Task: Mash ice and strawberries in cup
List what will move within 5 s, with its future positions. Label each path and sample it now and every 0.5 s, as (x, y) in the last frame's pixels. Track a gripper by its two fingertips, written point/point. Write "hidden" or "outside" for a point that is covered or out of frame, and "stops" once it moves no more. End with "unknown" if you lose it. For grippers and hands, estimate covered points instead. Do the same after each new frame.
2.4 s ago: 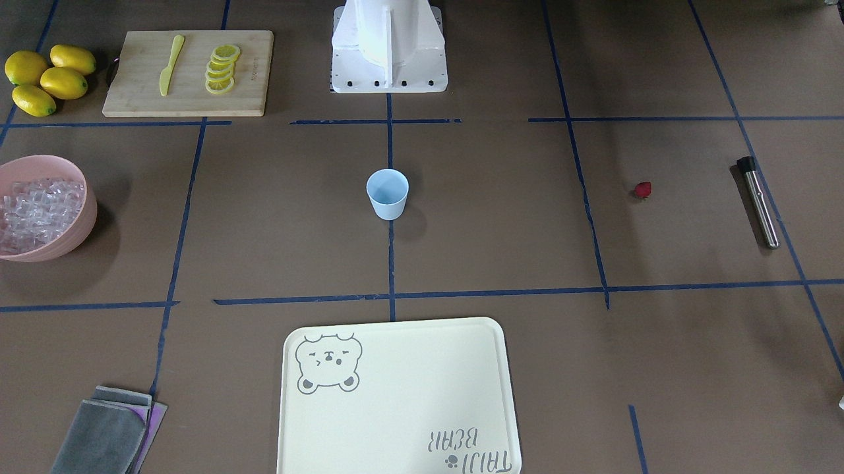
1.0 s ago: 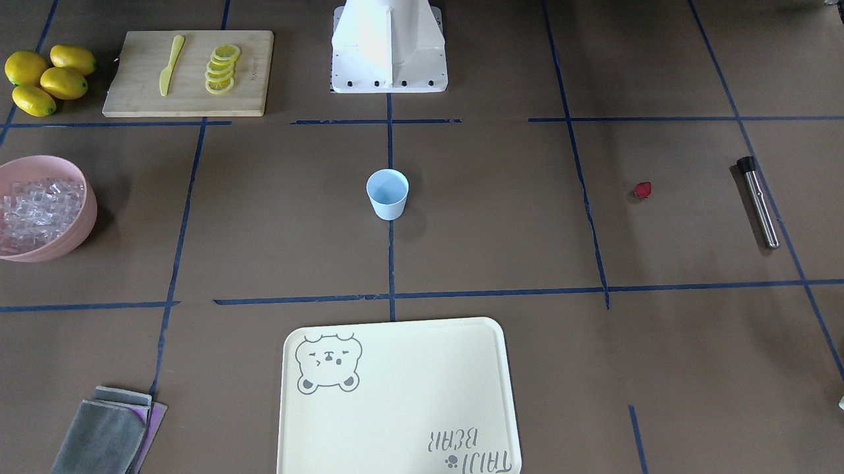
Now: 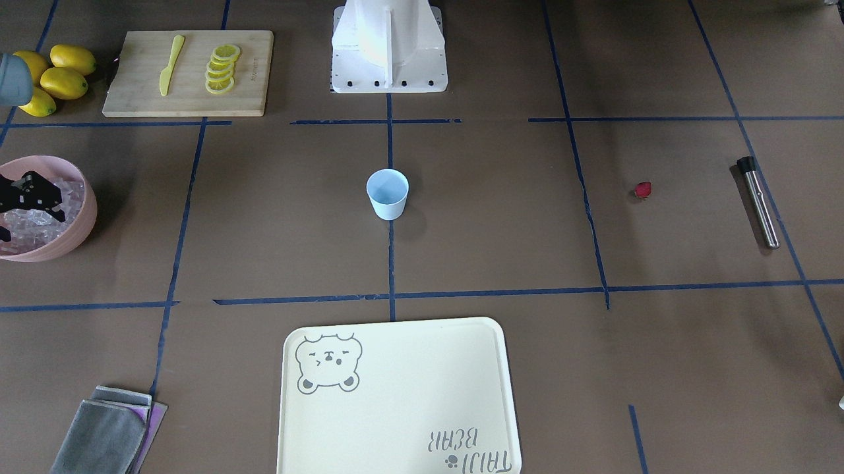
clear ice cube: (38, 216) (38, 216) (38, 216) (38, 216) (38, 216) (37, 216) (33, 217) (86, 212) (177, 203) (267, 194) (325, 188)
robot's right gripper: (63, 219)/(13, 238) (64, 217)/(19, 233) (59, 210)/(18, 226) (58, 207)/(20, 221) (59, 209)/(24, 222) (52, 212)/(34, 219) (51, 213)/(37, 218) (37, 208)/(22, 213) (106, 203)/(91, 207) (258, 190)/(244, 193) (371, 181)/(358, 183)

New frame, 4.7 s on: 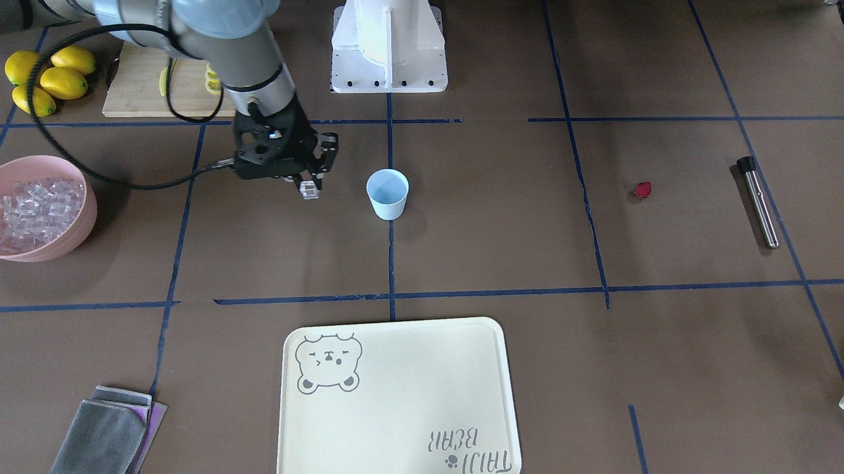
clear ice cube: (309, 190) (340, 186) (371, 183) (388, 190) (389, 200) stops
robot's right gripper: (318, 185)/(304, 187) (394, 180)/(381, 181) (393, 180)/(380, 180) (403, 175)/(369, 176) (384, 179)/(335, 182) (245, 192)/(189, 199) (85, 182)/(23, 195) (30, 171)/outside (28, 177)/outside (58, 185)/(6, 189) (63, 183)/(18, 191)

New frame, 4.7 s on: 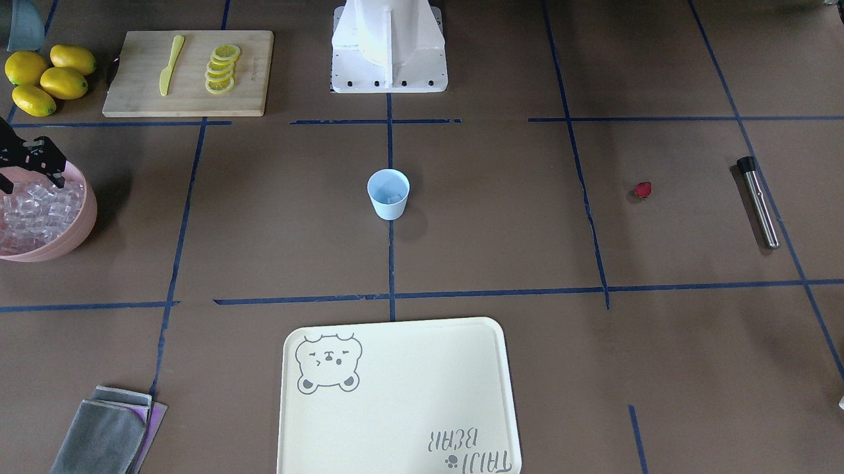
robot's right gripper: (61, 185)/(13, 191) (63, 182)/(21, 189) (58, 184)/(20, 190) (57, 186)/(23, 191) (55, 187)/(21, 193) (52, 189)/(18, 194) (54, 192)/(21, 197) (53, 192)/(22, 197) (53, 192)/(22, 196) (58, 189)/(30, 193) (56, 189)/(29, 193)

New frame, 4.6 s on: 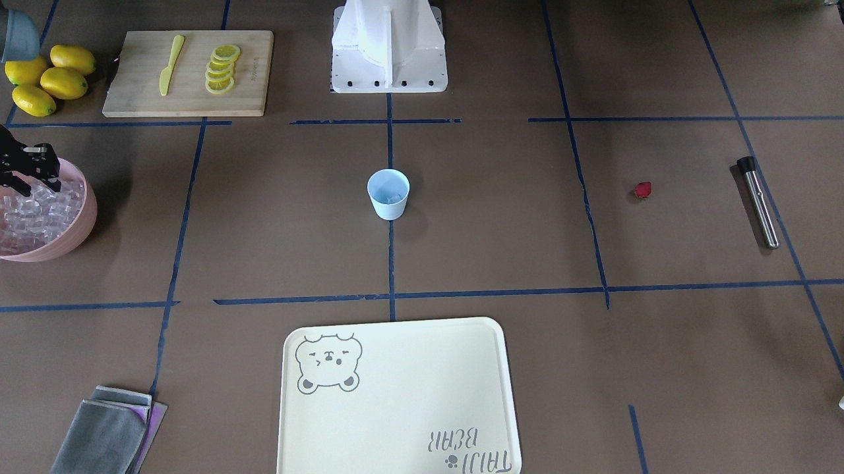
clear ice cube: (41, 195) (41, 195) (41, 195) (56, 197) (86, 202) (116, 207) (281, 211) (339, 202) (383, 190) (387, 197) (388, 200)
robot's right gripper: (58, 189)/(30, 193) (56, 189)/(29, 193) (52, 190)/(34, 193) (49, 188)/(36, 191) (44, 182)/(30, 184) (124, 197)/(110, 200) (287, 203)/(274, 203) (387, 193)/(375, 193) (391, 183)/(380, 182) (396, 175)/(379, 175) (402, 171)/(355, 170)

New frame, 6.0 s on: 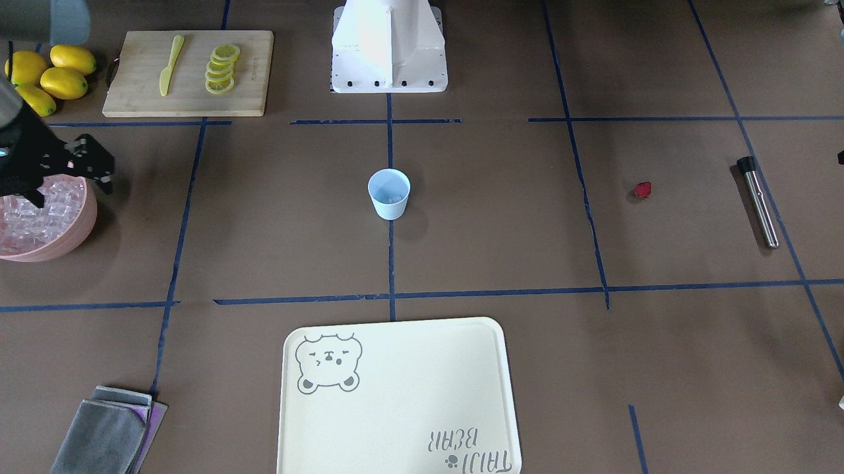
clear ice cube: (28, 203) (28, 203) (28, 203) (28, 203) (28, 203) (29, 198) (31, 193) (84, 187) (248, 177) (324, 175) (353, 176)
robot's right gripper: (114, 191)/(52, 204) (43, 188)/outside (32, 197)/outside (40, 199)/outside (44, 199)/(6, 208) (38, 202)/(17, 207) (34, 198)/(19, 202) (79, 187)/(62, 190) (260, 177)/(246, 179) (370, 162)/(357, 162) (386, 167)/(373, 167)

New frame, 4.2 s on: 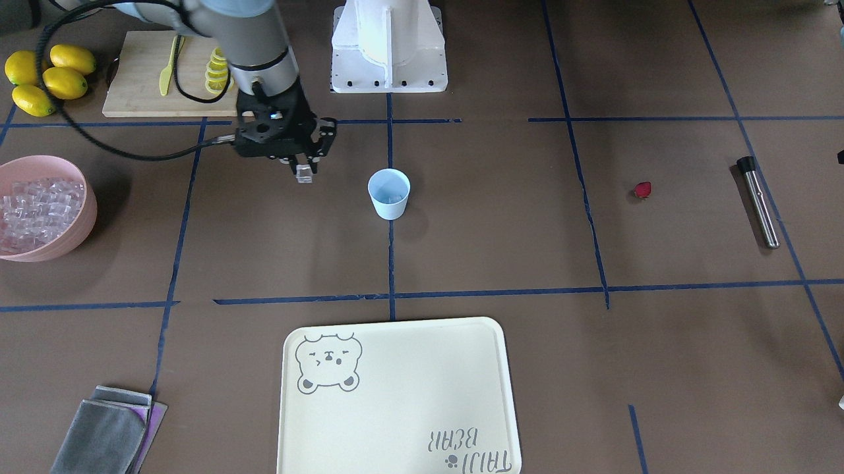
clear ice cube: (305, 174) (334, 175) (364, 177) (381, 182) (386, 192) stops
robot's left gripper: outside/(842, 160) outside/(842, 160) outside/(842, 160) outside/(842, 160) outside/(842, 160) outside/(843, 161) outside outside outside/(816, 189) (759, 206)/(708, 197) (689, 196)/(645, 190)
robot's right gripper: (310, 169)/(296, 171) (382, 162)/(369, 162) (388, 170)/(375, 170) (408, 171)/(366, 172) (410, 176)/(361, 177) (318, 228)/(262, 231) (99, 249)/(32, 267) outside outside stops

